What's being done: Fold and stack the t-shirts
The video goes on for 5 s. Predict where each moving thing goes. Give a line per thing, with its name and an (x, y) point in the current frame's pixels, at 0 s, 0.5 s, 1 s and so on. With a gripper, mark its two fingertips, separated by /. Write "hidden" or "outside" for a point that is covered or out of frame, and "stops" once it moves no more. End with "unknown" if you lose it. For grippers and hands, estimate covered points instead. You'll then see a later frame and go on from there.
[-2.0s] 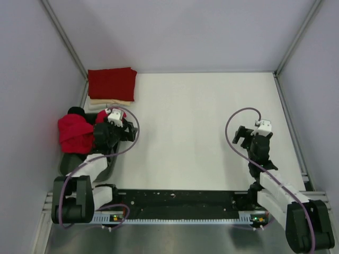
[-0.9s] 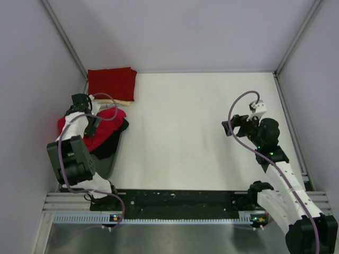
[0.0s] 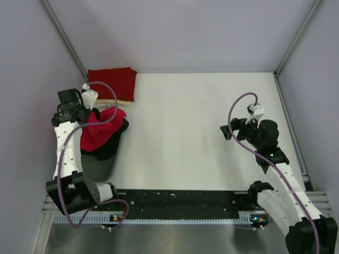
bright red t-shirt: (99, 130) (101, 130) (101, 129) (109, 113) (165, 108) (200, 141) (200, 141) (200, 141) (185, 142) (168, 126) (172, 128)
robot's left gripper: (77, 121)/(80, 123) (78, 126)/(89, 132) (91, 129)/(91, 129) (81, 89)/(81, 89) (184, 86)/(187, 95) (168, 107)/(175, 124) (128, 119)/(141, 129) (96, 114)/(114, 118) (88, 110)/(107, 114) (119, 102)/(132, 112) (162, 152)/(163, 168)
robot's right gripper: (222, 126)/(237, 124) (221, 126)/(237, 123) (221, 127)/(236, 124) (220, 128)/(236, 125) (226, 115)/(244, 115) (222, 129)/(237, 130) (180, 141)/(190, 129) (161, 143)/(164, 138) (135, 107)/(135, 106) (222, 91)/(223, 91) (228, 122)/(229, 122)

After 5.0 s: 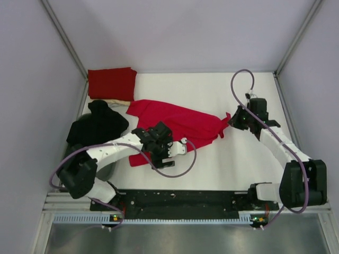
bright red t-shirt: (172, 129) (174, 129) (184, 129) (193, 132) (192, 137) (191, 141) (191, 142) (191, 142) (197, 118) (211, 127) (222, 147)
robot's left gripper: (161, 152)/(162, 168) (158, 146)/(158, 146) (129, 95)/(129, 95) (143, 113)/(144, 116) (151, 103)/(154, 109) (162, 125)/(164, 133) (164, 130)/(166, 139) (161, 132)/(161, 132) (149, 98)/(149, 98) (113, 113)/(113, 113) (145, 107)/(145, 107)
robot's right gripper: (229, 122)/(229, 122) (234, 125)/(234, 125) (267, 88)/(267, 88) (250, 104)/(250, 104) (239, 121)/(240, 121) (240, 120)/(241, 120) (241, 120)/(242, 120) (243, 117)/(244, 117) (264, 88)/(265, 88) (338, 101)/outside (291, 55)/(292, 55)

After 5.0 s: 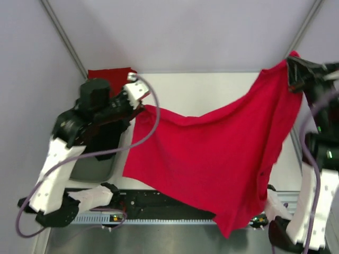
bright red t-shirt: (222, 147) (202, 124) (202, 124) (202, 124) (202, 122) (203, 119) (203, 123) (202, 115) (208, 91) (207, 99) (195, 126)
robot's left gripper: (146, 107)/(146, 107) (150, 89)/(158, 94) (141, 119)/(145, 129) (142, 139)/(142, 152) (144, 142)/(144, 142) (126, 104)/(126, 104) (107, 91)/(107, 91) (125, 40)/(125, 40) (127, 35)/(127, 35) (129, 120)/(129, 120) (129, 142)/(129, 142)
robot's right gripper: (289, 54)/(290, 54) (217, 60)/(230, 62) (239, 122)/(256, 125) (232, 155)/(248, 161) (239, 156)/(239, 156) (264, 111)/(265, 111) (285, 97)/(286, 97) (269, 30)/(270, 30) (279, 39)/(280, 39) (240, 136)/(240, 136) (235, 145)/(236, 145)

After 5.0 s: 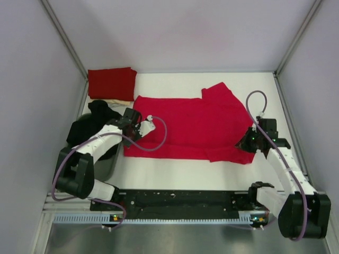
bright red t-shirt: (195, 126) (196, 124) (196, 123) (196, 123) (196, 123) (198, 128) (202, 136) (203, 140) (201, 141) stops
robot's left gripper: (129, 143)/(129, 143) (131, 133)/(131, 133) (132, 130)/(132, 130) (133, 124)/(135, 128) (135, 141)/(135, 143) (135, 153)/(135, 153) (138, 164)/(138, 164) (137, 161)/(138, 173) (137, 119)/(143, 128) (130, 115)/(138, 121) (133, 119)/(140, 123)
robot's right gripper: (236, 146)/(236, 146) (236, 134)/(237, 134) (236, 131)/(238, 132) (250, 131)/(259, 136) (249, 155)/(252, 158) (259, 155)/(259, 155) (265, 165)/(265, 166) (277, 150)/(283, 165) (254, 89)/(269, 94) (224, 97)/(236, 97) (221, 99)/(225, 98)

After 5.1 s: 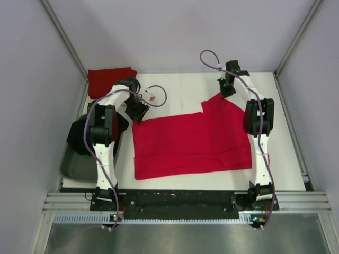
bright red t-shirt: (200, 141) (199, 142) (201, 148) (202, 149) (199, 139) (200, 146) (203, 151) stops
robot's left gripper: (135, 121)/(140, 125) (139, 123)/(139, 123) (138, 131)/(138, 131) (138, 152)/(138, 152) (137, 118)/(137, 118) (137, 135)/(137, 135) (136, 145)/(138, 148) (141, 141)/(141, 141) (144, 152)/(144, 152) (141, 149)/(142, 153) (139, 136)/(142, 140)
robot's right gripper: (221, 99)/(222, 99) (223, 106)/(224, 106) (248, 125)/(249, 125) (257, 143)/(258, 143) (250, 102)/(251, 102) (252, 135)/(252, 135) (253, 140)/(254, 140) (247, 133)/(252, 132) (232, 143)/(232, 144) (237, 139)/(244, 140) (249, 128)/(252, 128)

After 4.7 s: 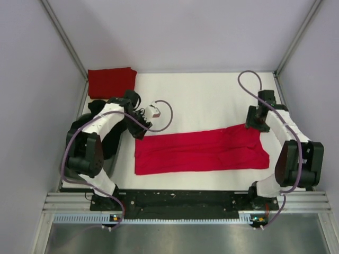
bright red t-shirt: (203, 151) (204, 147) (190, 141) (190, 141) (196, 133) (200, 129) (200, 129) (200, 130) (201, 131) (202, 128) (203, 122)
robot's left gripper: (139, 134)/(143, 140) (140, 143)/(140, 143) (141, 170)/(141, 172) (140, 160)/(142, 163) (152, 170)/(152, 174) (164, 160)/(163, 173) (169, 167)/(164, 182) (169, 170)/(168, 174) (168, 174)/(168, 174) (178, 153)/(178, 153) (181, 125)/(181, 125)
robot's right gripper: (247, 129)/(258, 131) (245, 120)/(246, 120) (212, 90)/(222, 93) (245, 110)/(254, 115) (232, 94)/(232, 94) (230, 80)/(244, 86) (210, 145)/(217, 132) (210, 186)/(206, 172) (205, 189)/(204, 186) (209, 158)/(209, 158) (215, 132)/(215, 132)

